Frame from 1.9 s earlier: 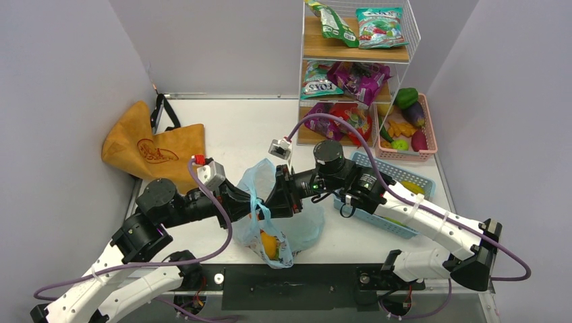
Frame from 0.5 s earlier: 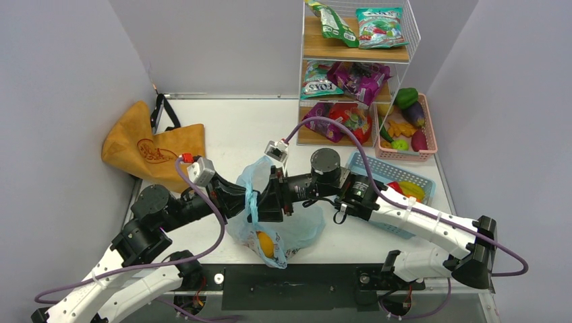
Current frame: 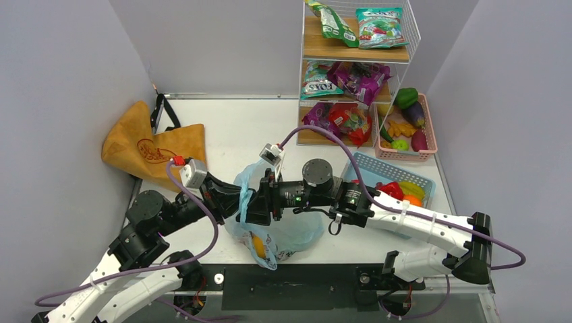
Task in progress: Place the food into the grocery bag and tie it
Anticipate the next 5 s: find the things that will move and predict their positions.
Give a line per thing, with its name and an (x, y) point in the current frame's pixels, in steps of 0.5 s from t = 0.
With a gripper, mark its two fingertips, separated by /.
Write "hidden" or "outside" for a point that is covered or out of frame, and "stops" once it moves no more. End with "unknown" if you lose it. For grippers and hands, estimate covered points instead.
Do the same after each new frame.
light blue plastic grocery bag: (273, 218) (271, 218) (271, 219) (271, 217) (270, 214) (270, 210) (269, 197) (261, 172) (253, 181) (252, 190) (270, 179)
robot's left gripper: (257, 190)/(257, 192) (251, 188)/(252, 190) (249, 192)/(249, 193) (245, 196)/(246, 197) (235, 186)/(236, 187) (226, 178)/(227, 178) (234, 179)/(236, 179) (223, 120)/(224, 120) (235, 169)/(237, 169) (226, 175)/(227, 175) (198, 118)/(200, 118)
robot's right gripper: (236, 218)/(240, 211) (230, 213)/(232, 210) (233, 215)/(234, 214) (248, 204)/(250, 203) (265, 188)/(267, 187) (302, 183)/(304, 182) (312, 185)/(314, 184) (289, 134)/(292, 133) (316, 170)/(319, 169) (309, 176)/(311, 175) (340, 128)/(342, 128)

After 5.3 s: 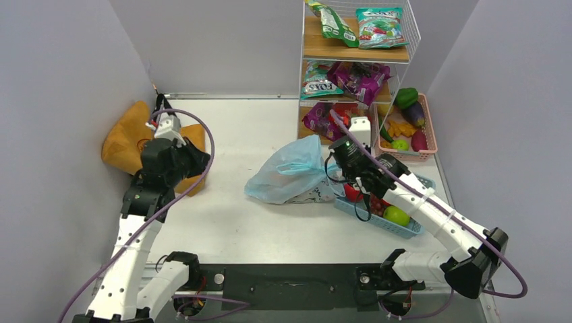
light blue plastic grocery bag: (293, 176) (292, 179) (290, 179) (290, 179) (290, 179) (290, 180) (290, 180) (287, 179) (282, 180) (281, 195) (281, 195)
robot's left gripper: (207, 154)/(209, 154) (236, 157)/(246, 158) (274, 169)/(280, 172) (272, 164)/(280, 167) (274, 170)/(280, 172) (280, 175)/(283, 176) (284, 178)/(288, 180) (286, 168)/(287, 168) (253, 145)/(255, 145) (241, 174)/(242, 173) (233, 173)/(236, 172)
robot's right gripper: (354, 163)/(357, 163) (343, 172)/(346, 172) (338, 169)/(340, 169) (336, 170)/(339, 170) (335, 171)/(338, 171) (335, 171)/(337, 171) (335, 171)/(337, 171) (335, 169)/(338, 169) (330, 152)/(332, 151) (325, 176)/(327, 176) (323, 176)/(326, 175)

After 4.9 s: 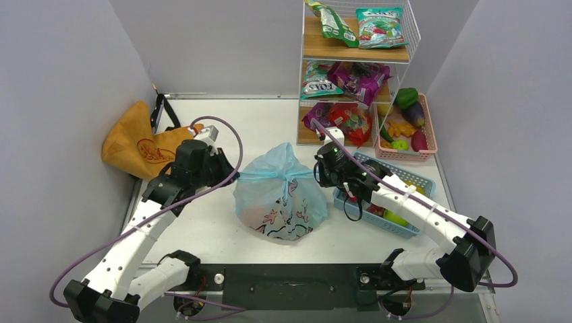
mustard tote bag with black handles: (159, 150) (159, 150) (159, 150) (159, 150) (161, 151) (171, 152) (190, 135) (207, 104) (218, 103) stops
robot's left gripper: (235, 174)/(238, 173) (193, 154)/(217, 148) (132, 143)/(158, 131) (93, 147)/(121, 132) (102, 154)/(125, 140) (130, 141)/(131, 140) (163, 99)/(164, 98) (167, 61)/(167, 62) (182, 51)/(181, 52) stops
robot's right gripper: (322, 175)/(324, 175) (321, 181)/(343, 174) (322, 169)/(348, 162) (313, 181)/(340, 172) (311, 185)/(337, 176) (308, 183)/(334, 173) (294, 159)/(321, 148) (276, 126)/(297, 118) (265, 99)/(278, 98) (262, 118)/(272, 120) (260, 121)/(267, 122)

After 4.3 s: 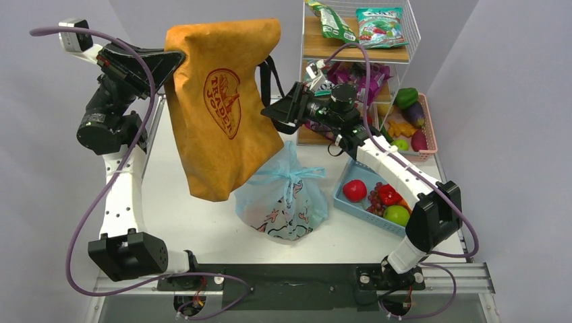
light blue plastic grocery bag: (282, 195) (282, 195) (282, 195) (282, 195) (282, 195) (282, 195) (282, 195) (282, 197) (288, 199) (291, 213) (290, 222)
mustard tote bag with black handles: (223, 105) (221, 106) (220, 106) (217, 110) (213, 115) (208, 119) (202, 124) (199, 151) (226, 174) (231, 193) (223, 203)
robot's left gripper: (181, 50)/(180, 51) (181, 50)/(181, 51) (182, 50)/(181, 51) (182, 49)/(181, 50) (182, 50)/(181, 51) (179, 49)/(178, 50) (161, 68)/(160, 69) (148, 114)/(149, 96) (130, 136)/(146, 115) (145, 131)/(159, 111) (207, 138)/(222, 130)
robot's right gripper: (262, 112)/(272, 114) (260, 122)/(269, 124) (258, 126)/(267, 127) (258, 130)/(267, 131) (260, 127)/(259, 128) (247, 148)/(245, 149) (244, 129)/(245, 129) (240, 116)/(242, 115) (229, 141)/(230, 139) (228, 139)/(230, 136) (218, 180)/(220, 178)

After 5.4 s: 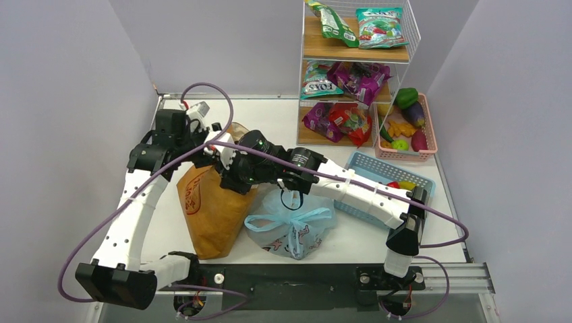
mustard tote bag with black handles: (216, 200) (206, 212) (215, 204) (225, 191) (222, 190) (228, 174) (226, 157) (225, 157) (237, 156) (238, 154) (244, 155)
robot's left gripper: (221, 159)/(237, 156) (211, 166)/(214, 165) (208, 161)/(209, 161) (206, 151)/(208, 151) (213, 149)/(215, 149) (211, 135)/(213, 136) (211, 117)/(212, 117) (200, 125)/(205, 125) (184, 131)/(210, 128) (206, 149)/(229, 150) (224, 153)/(246, 150)
robot's right gripper: (221, 186)/(222, 184) (220, 190)/(221, 187) (219, 191)/(231, 170) (269, 120)/(290, 120) (272, 149)/(291, 149) (265, 159)/(283, 152) (265, 164)/(280, 158) (271, 158)/(272, 157) (258, 140)/(260, 139) (247, 127)/(249, 126) (248, 130)/(251, 129)

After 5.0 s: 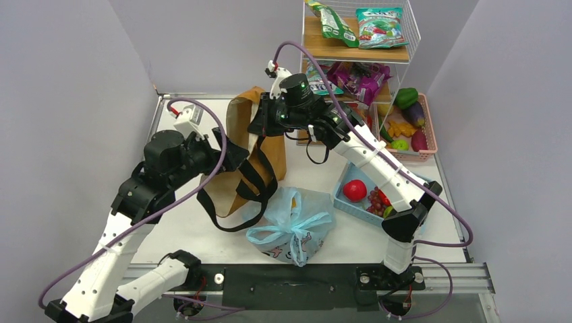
mustard tote bag with black handles: (244, 155) (247, 156) (246, 158) (236, 163) (257, 149) (253, 126) (252, 119) (253, 117) (255, 124) (261, 154) (261, 156)
robot's left gripper: (226, 153)/(247, 151) (234, 167)/(248, 162) (235, 147)/(236, 146) (225, 155)/(226, 155) (249, 172)/(250, 173) (255, 159)/(255, 160) (246, 174)/(246, 176) (207, 137)/(226, 142) (191, 135)/(215, 137) (240, 145)/(263, 153) (229, 139)/(250, 141)
robot's right gripper: (249, 130)/(251, 129) (249, 130)/(251, 130) (255, 132)/(257, 132) (267, 134)/(269, 133) (272, 108)/(274, 107) (257, 87)/(259, 86) (254, 72)/(257, 70) (255, 73)/(258, 72) (252, 74)/(255, 73) (253, 110)/(256, 108) (253, 112)/(256, 111)

